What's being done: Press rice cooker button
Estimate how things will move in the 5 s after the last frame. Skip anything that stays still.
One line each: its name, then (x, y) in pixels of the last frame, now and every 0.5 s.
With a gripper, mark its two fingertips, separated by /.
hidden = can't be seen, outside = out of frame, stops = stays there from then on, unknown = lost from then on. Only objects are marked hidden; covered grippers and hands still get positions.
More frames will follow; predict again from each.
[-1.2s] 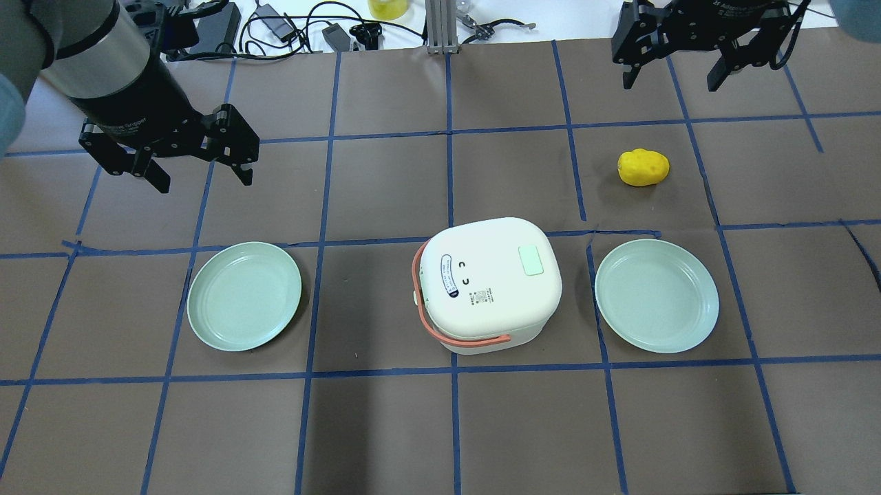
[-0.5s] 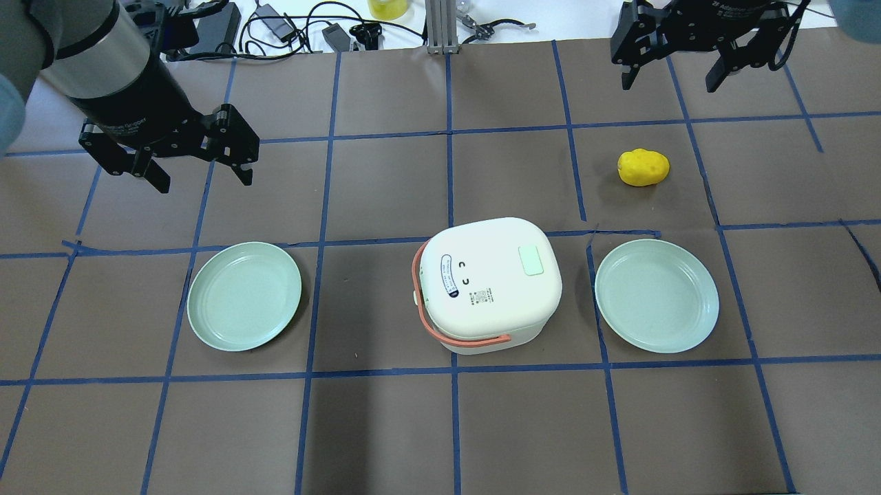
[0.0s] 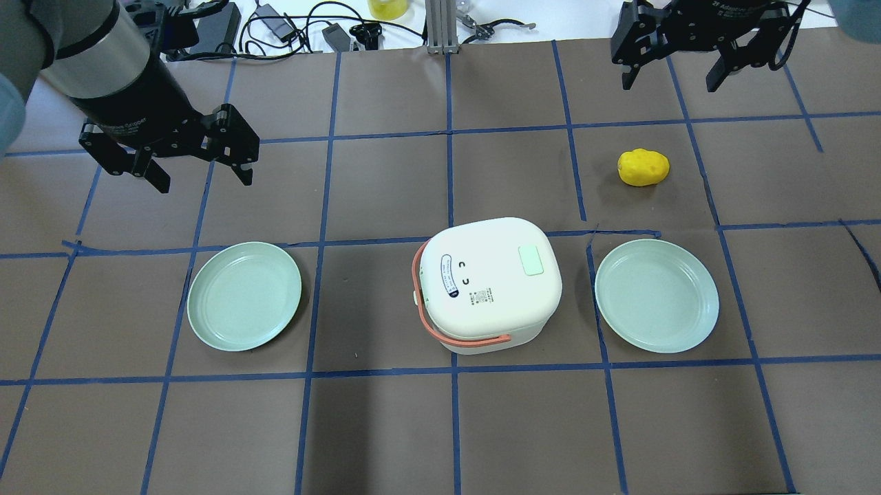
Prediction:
white rice cooker lid: (490, 278) (490, 278) (490, 278) (490, 278) (490, 278) (490, 278) (490, 278) (490, 278) (491, 275) (491, 272) (468, 258)
robot's right gripper: (629, 83)/(707, 85) (631, 84)/(704, 86) (636, 88)/(693, 89) (626, 105)/(673, 106) (579, 181)/(581, 181) (543, 244)/(544, 244) (533, 257)/(533, 257) (532, 257)/(533, 257) (532, 258)/(532, 258) (526, 237)/(542, 235) (549, 156)/(615, 153)

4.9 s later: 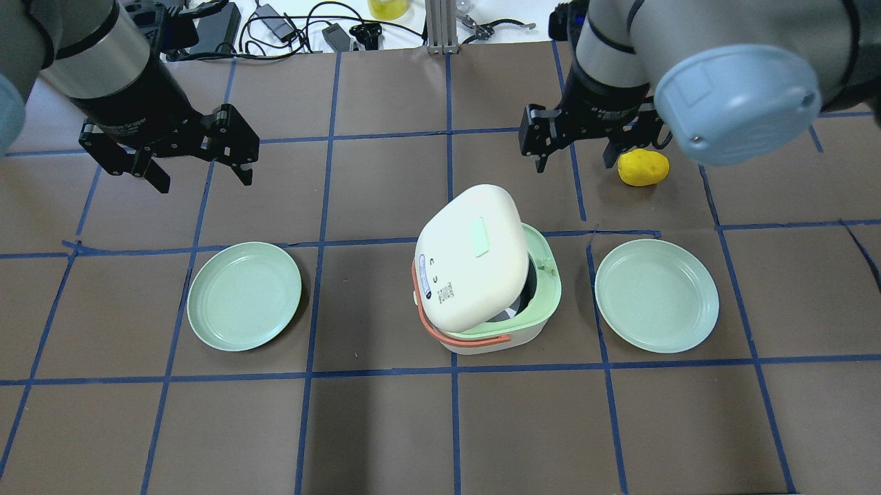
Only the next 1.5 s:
white rice cooker lid: (472, 258) (436, 257) stops
robot's right gripper: (542, 167)/(604, 164) (605, 100)/(680, 102) (631, 85)/(709, 90) (632, 88)/(709, 92)

